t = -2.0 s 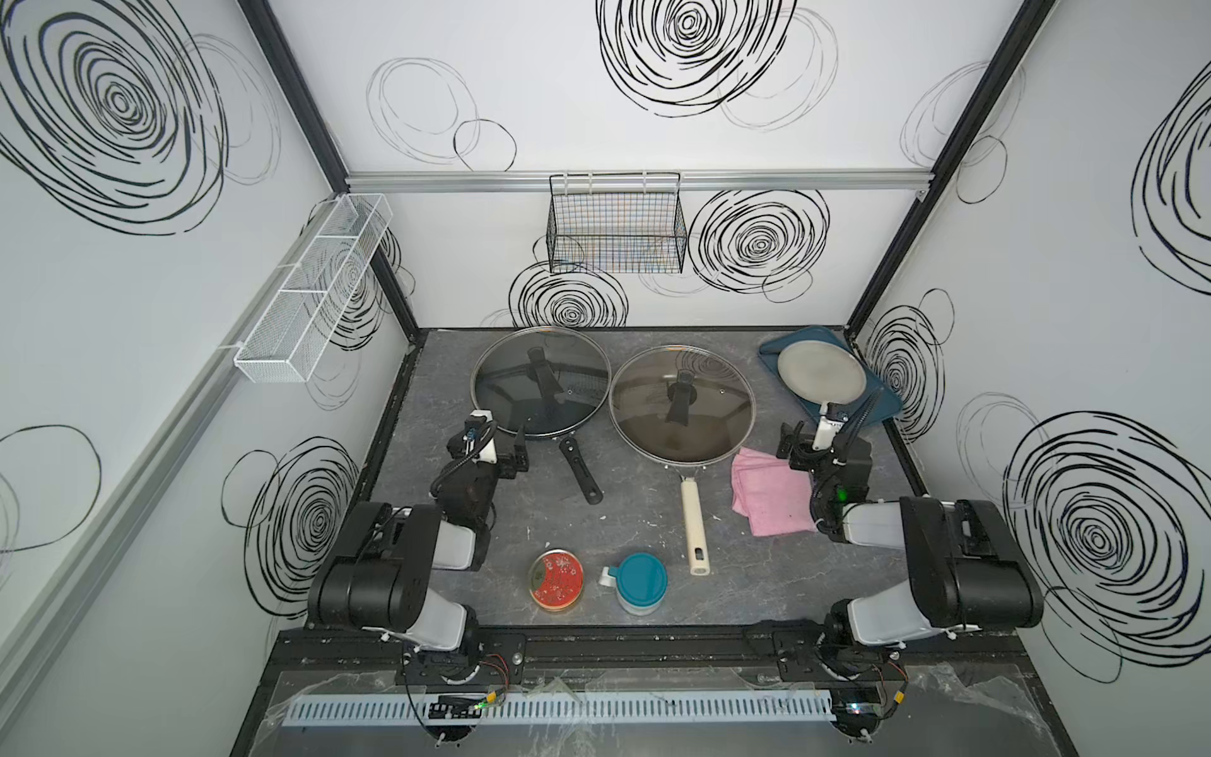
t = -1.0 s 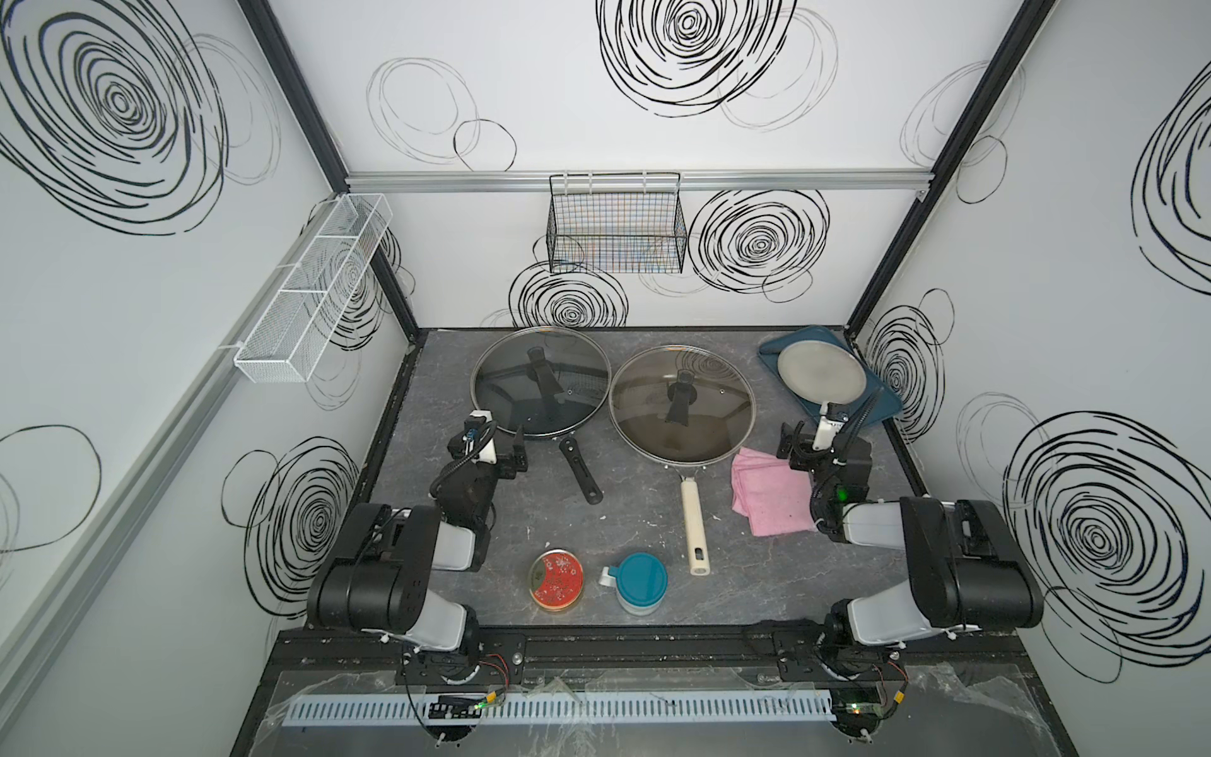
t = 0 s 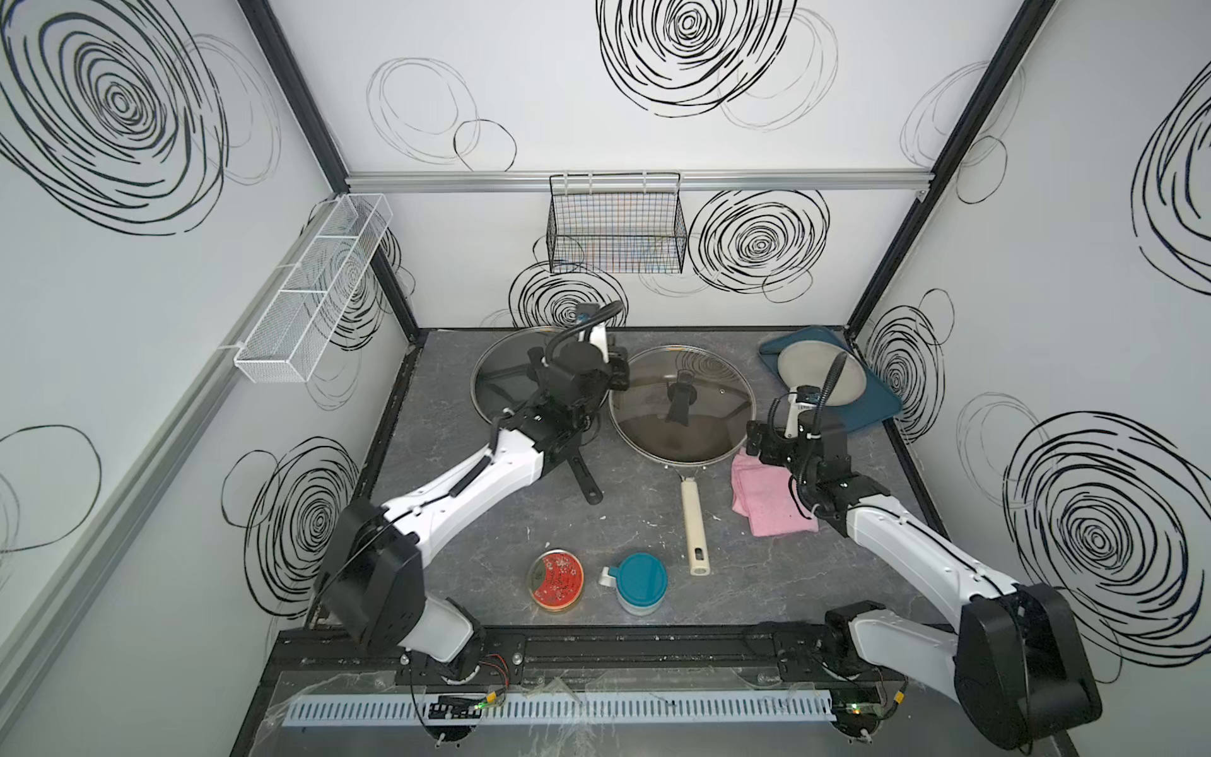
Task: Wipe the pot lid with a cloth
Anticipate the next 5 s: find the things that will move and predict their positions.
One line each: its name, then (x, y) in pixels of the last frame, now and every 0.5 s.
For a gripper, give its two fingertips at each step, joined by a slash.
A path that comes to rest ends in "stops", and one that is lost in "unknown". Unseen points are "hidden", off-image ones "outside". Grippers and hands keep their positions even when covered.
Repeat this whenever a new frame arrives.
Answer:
left gripper: (585, 348)/(626, 354) (618, 358)/(658, 366) (651, 369)/(689, 378) (664, 378)/(702, 387) (666, 384)/(700, 392) (670, 388)/(697, 395) (674, 392)/(694, 397) (674, 392)/(694, 397) (674, 392)/(693, 397) (673, 390)/(692, 395) (671, 380)/(690, 385)
right gripper: (747, 433)/(763, 420) (751, 453)/(763, 435) (755, 473)/(764, 450) (757, 484)/(763, 459) (756, 488)/(762, 463) (756, 490)/(761, 465) (755, 492)/(761, 467) stops

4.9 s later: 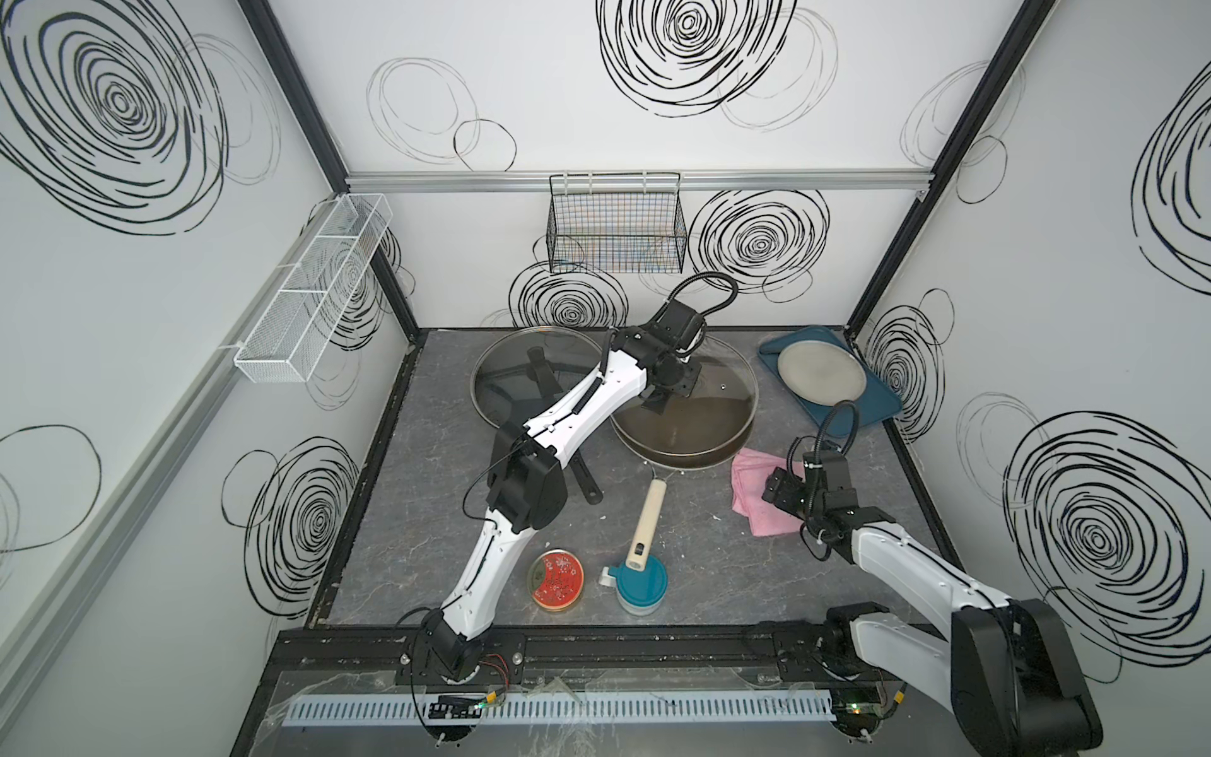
glass pot lid: (683, 394) (683, 384) (681, 380) (684, 376) (690, 372) (705, 382) (718, 383) (736, 378) (727, 363) (716, 357) (728, 363)
pink cloth: (772, 492) (763, 488) (759, 484) (772, 468) (779, 444) (762, 414) (735, 403) (713, 411) (716, 412) (732, 397) (723, 374)
left gripper: (672, 382)/(691, 388) (670, 373)/(689, 378) (666, 369)/(685, 375) (668, 363)/(687, 369) (674, 356)/(693, 363) (690, 361)/(707, 371) (702, 360)/(719, 370) (717, 356)/(732, 365) (705, 343)/(720, 353) (693, 337)/(708, 347) (705, 344)/(719, 354)
right gripper: (763, 498)/(772, 473) (751, 486)/(763, 464) (755, 483)/(761, 473) (776, 464)/(781, 455) (789, 438)/(793, 430) (775, 408)/(778, 400) (746, 396)/(750, 388) (727, 396)/(731, 389) (731, 402)/(734, 394) (742, 393)/(746, 385) (733, 376)/(737, 368)

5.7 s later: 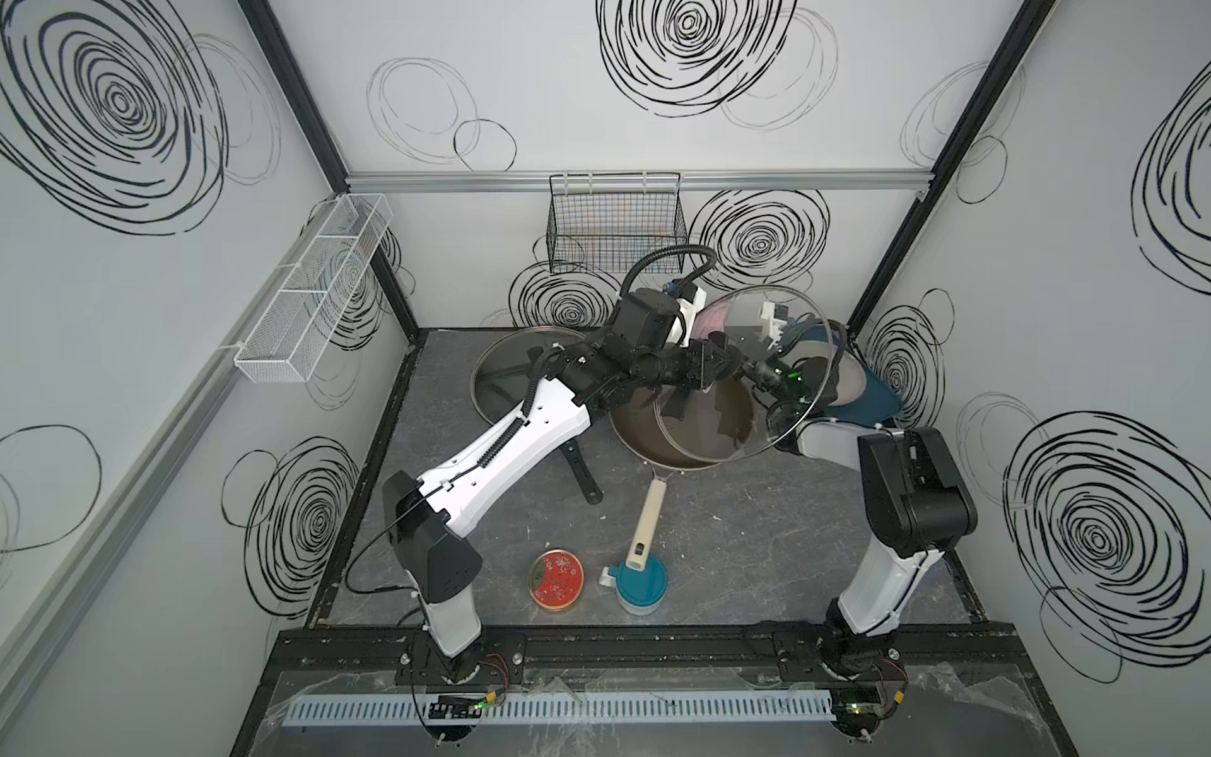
glass pot lid: (744, 373) (734, 361) (711, 361) (727, 377) (719, 374) (712, 371) (710, 372) (729, 383) (736, 369) (719, 356) (702, 366)
pink cloth: (710, 341) (691, 409) (734, 394) (751, 354) (754, 363) (757, 373) (757, 373) (739, 342) (700, 349) (683, 399) (719, 398)
left gripper: (721, 352)/(734, 363) (711, 343)/(727, 354) (691, 346)/(704, 356) (702, 356)/(715, 367) (695, 354)/(709, 365) (689, 353)/(703, 363) (687, 355)/(702, 364) (707, 363)/(721, 374) (714, 350)/(727, 361) (696, 339)/(711, 350) (677, 349)/(692, 359)
right gripper: (721, 352)/(725, 344) (706, 399)/(710, 392) (749, 399)/(753, 392) (766, 360)/(770, 352) (768, 368)/(772, 361) (770, 377)/(774, 370) (770, 379)/(774, 371) (754, 359)/(758, 350) (716, 362)/(720, 354) (700, 393)/(703, 386) (734, 399)/(738, 392)

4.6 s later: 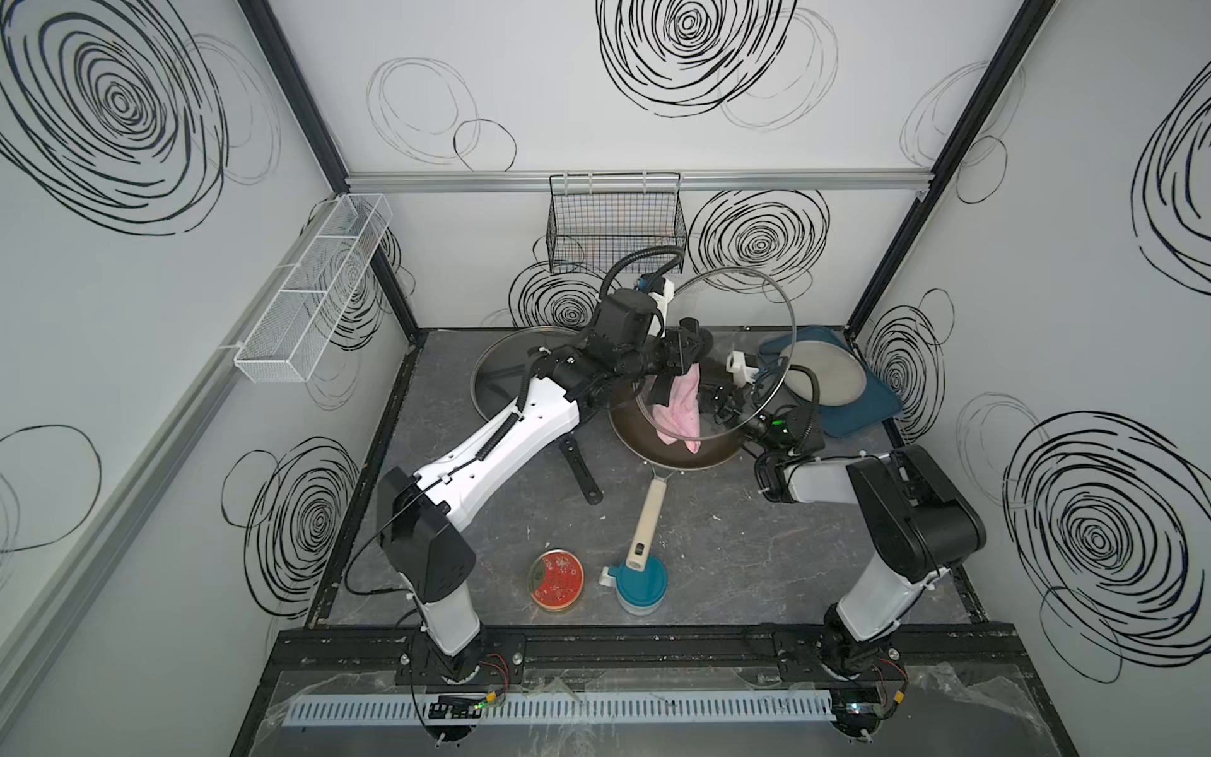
glass pot lid: (715, 354) (698, 369) (702, 369) (710, 377) (698, 371) (687, 366) (677, 386) (678, 402) (688, 414) (701, 435) (707, 444)
pink cloth: (679, 409) (729, 396) (747, 358) (715, 341) (724, 375) (732, 409) (767, 415) (747, 407) (720, 405) (717, 379) (687, 368)
left gripper: (693, 337)/(708, 348) (674, 352)/(689, 361) (677, 352)/(693, 361) (685, 358)/(700, 369) (675, 354)/(690, 365) (664, 351)/(679, 360) (657, 368)/(673, 377) (662, 383)/(677, 393) (672, 395)/(687, 405) (684, 416)/(699, 425) (690, 423)/(705, 433)
right gripper: (696, 399)/(700, 392) (744, 399)/(747, 392) (763, 363)/(766, 356) (730, 352)/(734, 344) (736, 378)/(740, 370) (742, 404)/(746, 396) (774, 408)/(777, 399) (748, 399)/(752, 389) (716, 398)/(720, 389) (709, 380)/(713, 370) (685, 370)/(689, 361)

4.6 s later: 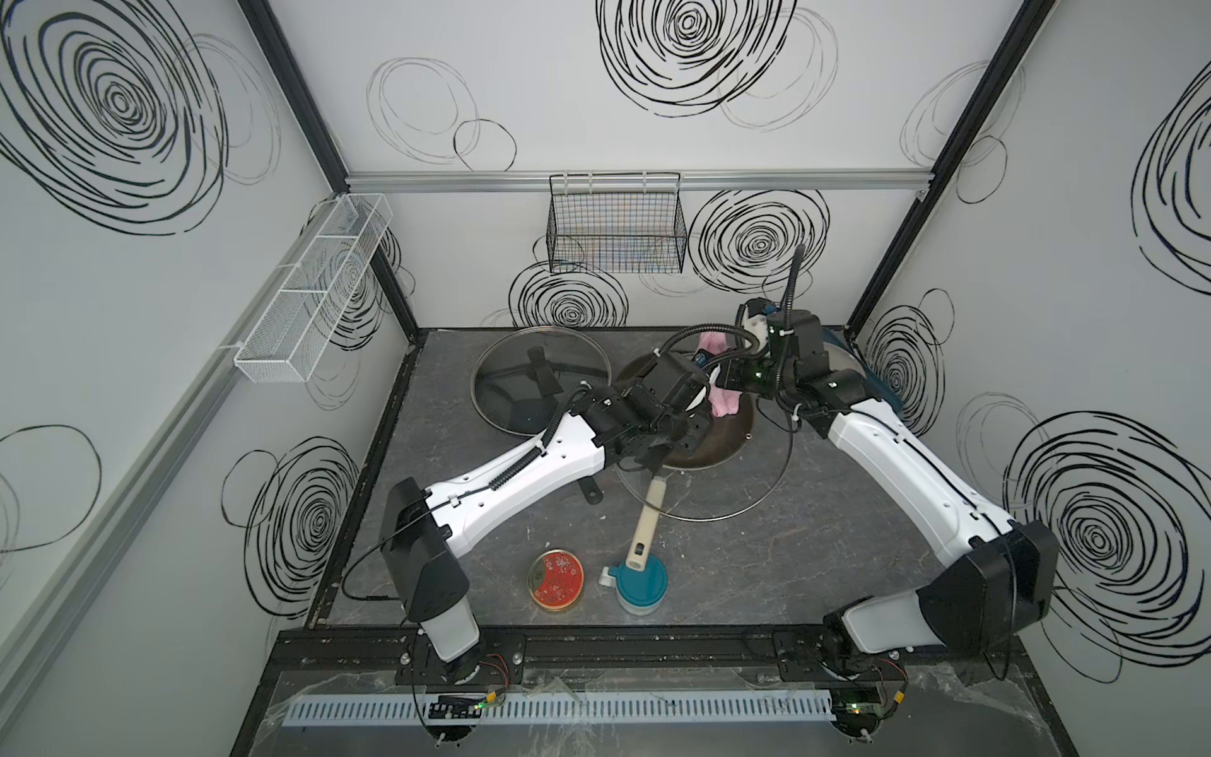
glass pot lid: (704, 439) (708, 445) (705, 423) (701, 402) (705, 383) (710, 372) (703, 391) (700, 428) (703, 436) (706, 445) (705, 447)
pink cloth: (717, 373) (679, 367) (691, 392) (703, 416) (694, 437) (686, 444) (732, 408) (742, 386) (717, 378) (692, 370) (689, 365)
left gripper: (687, 420)/(702, 430) (691, 424)/(706, 433) (687, 404)/(702, 414) (683, 384)/(698, 394) (684, 368)/(700, 377) (688, 358)/(703, 368) (683, 376)/(698, 385) (683, 411)/(698, 420) (686, 418)/(701, 427) stops
right gripper: (708, 375)/(711, 365) (679, 369)/(683, 360) (690, 389)/(693, 379) (700, 408)/(704, 399) (690, 426)/(694, 417) (684, 433)/(688, 424) (734, 404)/(738, 395) (744, 382)/(747, 373) (720, 377)/(723, 368) (696, 372)/(699, 363) (692, 368)/(696, 358)

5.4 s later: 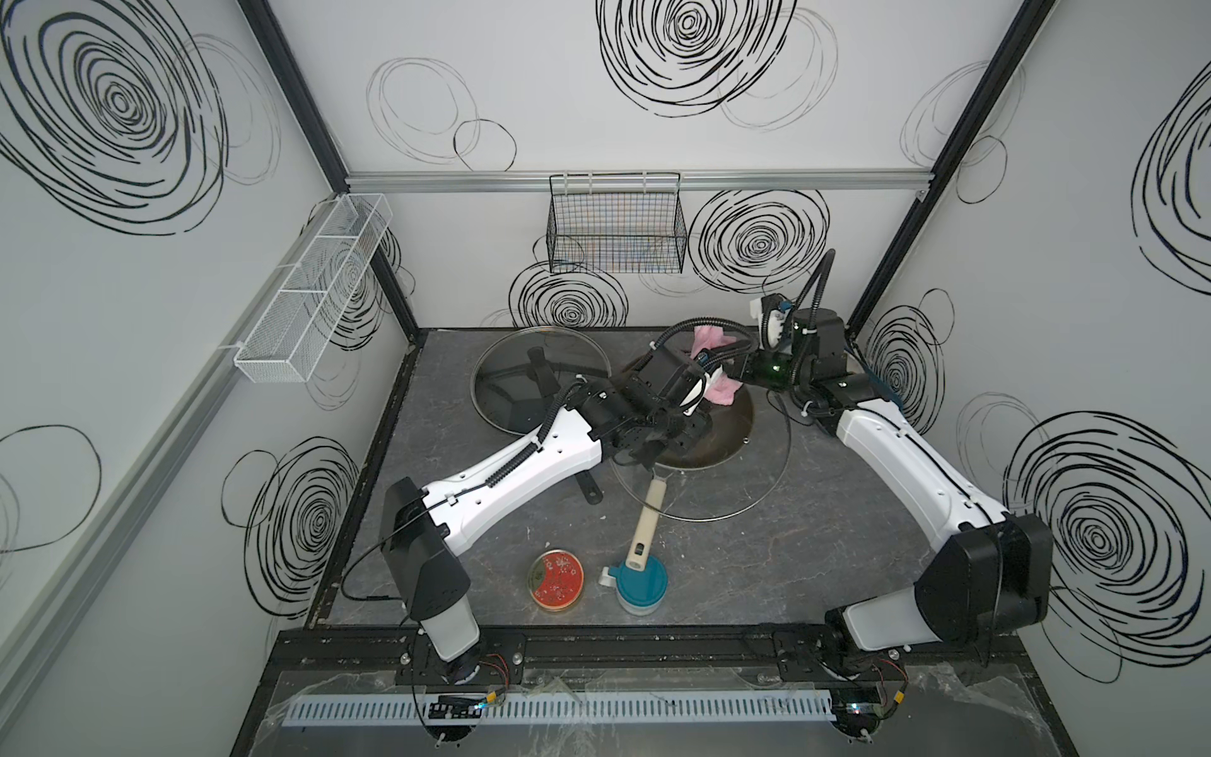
glass pot lid: (700, 439) (681, 413) (677, 403) (682, 384) (687, 380) (687, 416) (690, 435) (695, 449) (683, 431) (674, 405) (675, 397)
pink cloth: (713, 365) (729, 375) (696, 424) (663, 454) (687, 438) (720, 394) (706, 378) (683, 367) (710, 368) (710, 397) (674, 433)
left gripper: (683, 418)/(698, 428) (666, 394)/(681, 403) (662, 384)/(677, 394) (664, 370)/(679, 379) (667, 368)/(682, 377) (671, 398)/(686, 407) (675, 415)/(690, 425) (679, 428)/(695, 438) (668, 412)/(683, 422) (658, 386)/(674, 396) (658, 378)/(674, 388)
right gripper: (713, 365)/(717, 356) (729, 367)/(732, 358) (691, 414)/(694, 405) (658, 438)/(661, 429) (687, 424)/(691, 414) (720, 388)/(724, 378) (707, 375)/(711, 365) (686, 368)/(690, 359) (710, 369)/(714, 359) (710, 390)/(713, 381) (672, 422)/(675, 413)

